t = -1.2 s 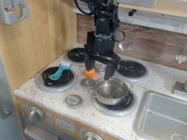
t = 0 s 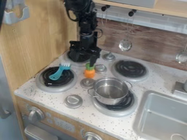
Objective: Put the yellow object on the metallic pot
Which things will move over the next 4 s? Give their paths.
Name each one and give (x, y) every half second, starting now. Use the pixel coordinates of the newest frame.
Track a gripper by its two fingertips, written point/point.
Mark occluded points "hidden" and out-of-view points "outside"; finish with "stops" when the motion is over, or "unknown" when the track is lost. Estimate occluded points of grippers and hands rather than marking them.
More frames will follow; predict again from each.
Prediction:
orange toy carrot with green top: (90, 71) (90, 71) (89, 71) (93, 66) (104, 70) (120, 84) (112, 90) (110, 93) (110, 95)
black robot gripper: (75, 61)/(91, 66) (78, 67)/(94, 69) (80, 69)/(95, 72) (84, 65)/(97, 67) (96, 67)/(108, 72) (112, 80)/(123, 87) (105, 86)/(116, 94) (103, 91)/(116, 98) (101, 91)/(118, 101)

